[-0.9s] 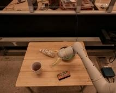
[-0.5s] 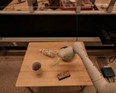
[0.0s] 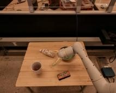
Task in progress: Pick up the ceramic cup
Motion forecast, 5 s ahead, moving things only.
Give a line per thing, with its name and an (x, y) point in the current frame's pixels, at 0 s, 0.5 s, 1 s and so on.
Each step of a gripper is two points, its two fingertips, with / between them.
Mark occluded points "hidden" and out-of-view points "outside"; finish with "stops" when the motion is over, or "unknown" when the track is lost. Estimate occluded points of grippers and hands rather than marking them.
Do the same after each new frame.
white ceramic cup: (37, 68) (37, 68) (37, 68) (37, 68) (37, 68) (37, 68) (37, 68) (36, 67) (36, 67) (35, 66) (35, 63)
robot's right gripper: (51, 54)/(52, 65) (51, 54)/(52, 65) (51, 54)/(52, 65) (51, 54)/(52, 65) (49, 53)/(49, 64) (41, 58)/(42, 70) (41, 61)/(42, 72) (37, 62)/(38, 73) (35, 62)/(36, 73) (35, 65)/(35, 69) (35, 63)/(35, 64)

